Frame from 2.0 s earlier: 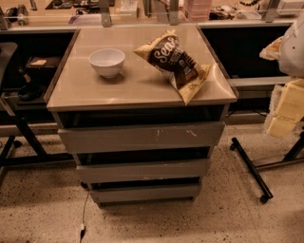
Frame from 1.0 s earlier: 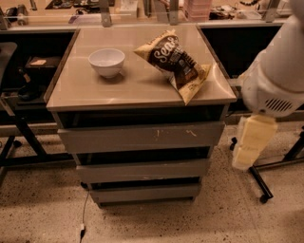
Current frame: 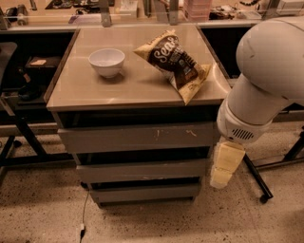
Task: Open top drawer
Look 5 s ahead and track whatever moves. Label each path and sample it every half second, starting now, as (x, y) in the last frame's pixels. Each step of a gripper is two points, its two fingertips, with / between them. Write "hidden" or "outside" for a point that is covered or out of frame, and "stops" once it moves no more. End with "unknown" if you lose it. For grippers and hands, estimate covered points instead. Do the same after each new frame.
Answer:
gray drawer: (141, 129) (141, 129) (141, 129) (141, 129) (141, 129) (141, 129) (141, 129) (141, 130) (141, 131) (142, 134) (142, 139)
robot gripper: (217, 186)/(222, 106) (199, 189)/(205, 120) (187, 184)/(193, 124) (181, 177)/(187, 123) (181, 169)/(185, 119) (179, 165)/(183, 118) (177, 165)/(181, 121) (177, 168)/(181, 125) (177, 172)/(181, 128) (181, 179)/(185, 132) (186, 188)/(191, 138)

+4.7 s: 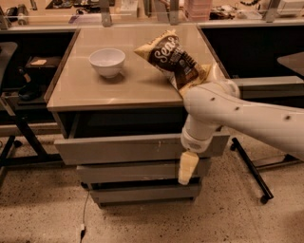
gray drawer: (142, 136) (142, 140) (142, 142) (142, 142) (142, 142) (142, 142) (142, 142) (142, 143) (143, 147) (143, 151) (143, 153)
robot gripper: (183, 183)/(188, 134) (188, 191)/(193, 140) (192, 197)/(196, 143) (194, 199)/(197, 143) (190, 191)/(194, 140) (188, 191)/(192, 141) (185, 190)/(189, 142) (186, 192)/(190, 144) (189, 203)/(190, 150) (194, 215)/(189, 158) (195, 215)/(188, 158)

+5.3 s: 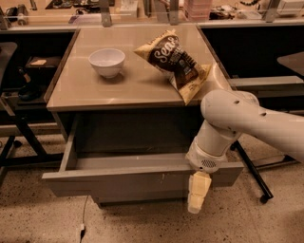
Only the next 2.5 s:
gray drawer: (143, 153) (143, 155) (143, 157) (143, 162) stops
robot gripper: (193, 211)/(187, 156) (197, 222)/(190, 162) (201, 232)/(193, 168) (210, 241)/(200, 184) (230, 241)/(220, 177) (251, 241)/(241, 171)

